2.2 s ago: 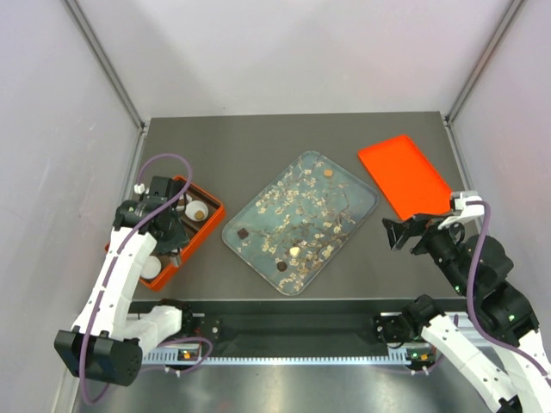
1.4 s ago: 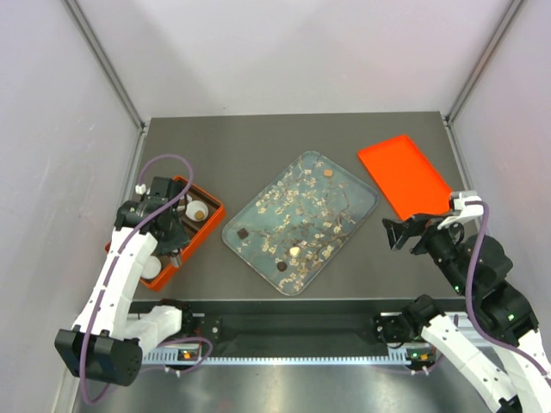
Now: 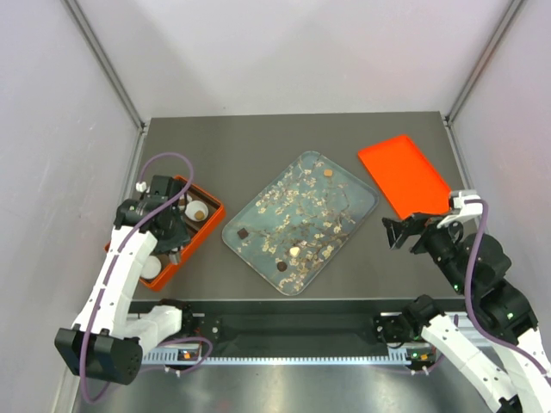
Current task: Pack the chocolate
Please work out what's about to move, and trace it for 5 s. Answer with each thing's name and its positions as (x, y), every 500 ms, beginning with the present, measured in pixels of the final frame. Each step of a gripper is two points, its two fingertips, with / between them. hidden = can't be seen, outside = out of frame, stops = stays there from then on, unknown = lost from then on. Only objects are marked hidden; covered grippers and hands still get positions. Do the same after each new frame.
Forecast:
metal tongs: (174, 245) (196, 242) (242, 253) (270, 262) (269, 267) (268, 268) (270, 269) (278, 258) (267, 226) (191, 214) (167, 226)
robot's left gripper: (168, 251)/(182, 246) (204, 217)/(216, 216) (265, 247)/(279, 251) (267, 261)/(281, 268) (266, 267)/(279, 274) (266, 268)/(277, 274) (266, 269)/(276, 275) (278, 261)/(287, 265) (269, 226)/(279, 228) (196, 206)/(206, 203) (165, 229)/(174, 224)
robot's right gripper: (385, 217)/(417, 213) (385, 213)/(417, 210) (389, 207)/(424, 206) (391, 199)/(428, 199) (392, 199)/(429, 199) (394, 199)/(430, 200) (396, 199)/(432, 200) (397, 200)/(434, 202) (397, 204)/(432, 204) (384, 206)/(417, 204) (375, 208)/(406, 203)

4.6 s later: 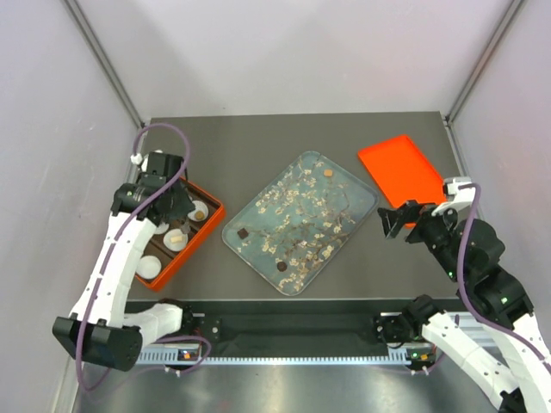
metal tongs: (179, 215) (164, 229) (154, 240) (151, 243) (149, 244) (148, 245) (148, 246) (148, 246) (148, 247) (148, 245) (147, 238)
robot's left gripper: (179, 214)/(188, 210) (159, 233)/(168, 228) (141, 249)/(149, 243) (135, 254)/(144, 248) (136, 255)/(145, 249) (138, 255)/(147, 250) (139, 256)/(147, 251) stops
robot's right gripper: (380, 207)/(413, 204) (374, 210)/(404, 205) (371, 213)/(400, 206) (371, 213)/(401, 207) (370, 213)/(400, 207) (368, 213)/(398, 207) (365, 214)/(394, 207) stops

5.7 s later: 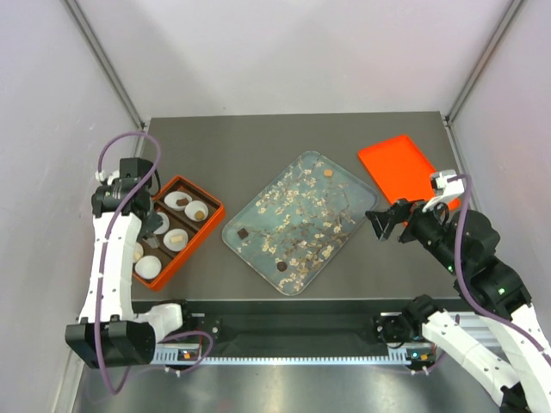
metal tongs: (145, 228) (149, 243) (223, 228) (268, 237) (242, 256) (238, 260) (240, 262) (242, 264) (243, 261) (247, 261) (242, 257)
robot's left gripper: (138, 238)/(149, 232) (147, 252)/(155, 247) (225, 228)/(234, 227) (268, 230)/(279, 232) (237, 255)/(248, 254) (231, 261)/(244, 258) (235, 261)/(248, 258) (237, 263)/(250, 260) (239, 260)/(253, 258) (243, 259)/(255, 258) (240, 261)/(246, 259)

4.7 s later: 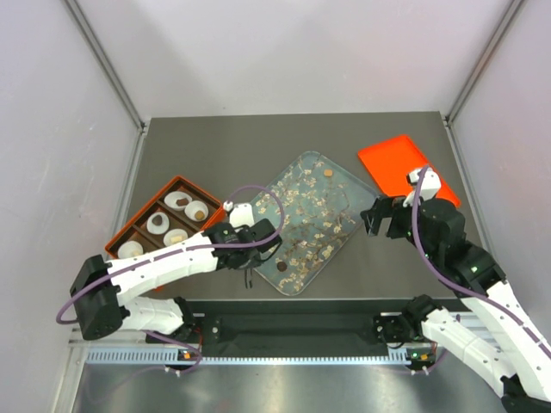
metal tongs: (248, 262) (239, 255) (229, 248) (211, 223) (206, 207) (216, 215) (203, 232) (211, 229) (239, 219) (264, 228) (270, 232)
robot's left gripper: (245, 260)/(251, 259) (237, 259)/(244, 258) (229, 241)/(235, 238) (197, 234)/(202, 230) (208, 217)/(214, 213) (201, 206)/(205, 200) (197, 239)/(200, 233) (189, 221)/(195, 216) (248, 208)/(254, 208) (264, 229)/(269, 229) (266, 238)/(273, 239)
robot's right gripper: (363, 212)/(395, 208) (362, 212)/(394, 207) (362, 211)/(393, 207) (359, 211)/(390, 207) (358, 208)/(389, 205) (358, 207)/(388, 205) (351, 208)/(381, 206) (349, 205)/(379, 204) (352, 201)/(383, 200) stops

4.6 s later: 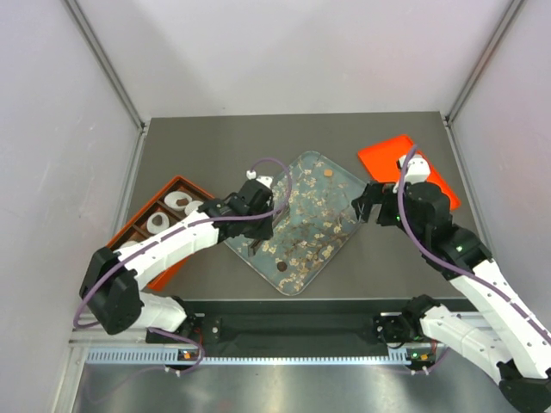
metal tongs: (269, 230) (271, 232) (269, 229) (265, 218) (256, 178) (251, 155) stops
robot's left gripper: (264, 233)/(270, 234) (266, 236)/(274, 237) (259, 232)/(271, 234) (256, 217)/(271, 219) (240, 167)/(254, 165) (242, 161)/(254, 159) (241, 164)/(254, 161) (238, 157)/(261, 149) (179, 122)/(203, 103) (191, 163)/(211, 147) (179, 154)/(201, 138)
robot's right gripper: (354, 201)/(386, 199) (355, 202)/(386, 200) (355, 201)/(387, 199) (355, 201)/(386, 199) (343, 190)/(373, 190) (323, 161)/(353, 162) (311, 156)/(341, 157) (304, 148)/(332, 148) (263, 146)/(290, 144) (247, 168)/(272, 162) (244, 173)/(268, 166)

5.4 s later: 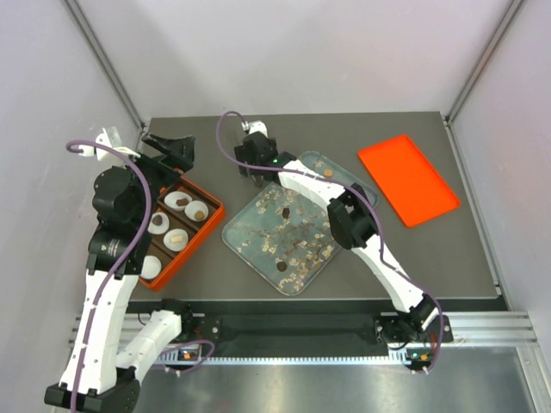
metal tongs: (252, 158) (252, 158) (254, 159) (264, 148) (313, 160) (361, 205) (396, 253) (387, 272) (377, 274) stops
robot's left gripper: (170, 153)/(192, 137) (161, 150)/(182, 133) (158, 150)/(180, 133) (157, 151)/(179, 134) (163, 155)/(185, 138) (184, 156)/(206, 142) (195, 160)/(217, 148) (192, 155)/(214, 145) (190, 152)/(213, 142) (189, 150)/(211, 140) (191, 154)/(214, 145)
robot's right gripper: (244, 170)/(265, 164) (246, 176)/(267, 171) (252, 175)/(259, 173) (258, 157)/(264, 155) (307, 157)/(313, 155) (385, 212)/(392, 212) (391, 261)/(398, 262) (381, 277)/(392, 278) (369, 275)/(389, 278) (364, 252)/(393, 267) (379, 252)/(404, 273)

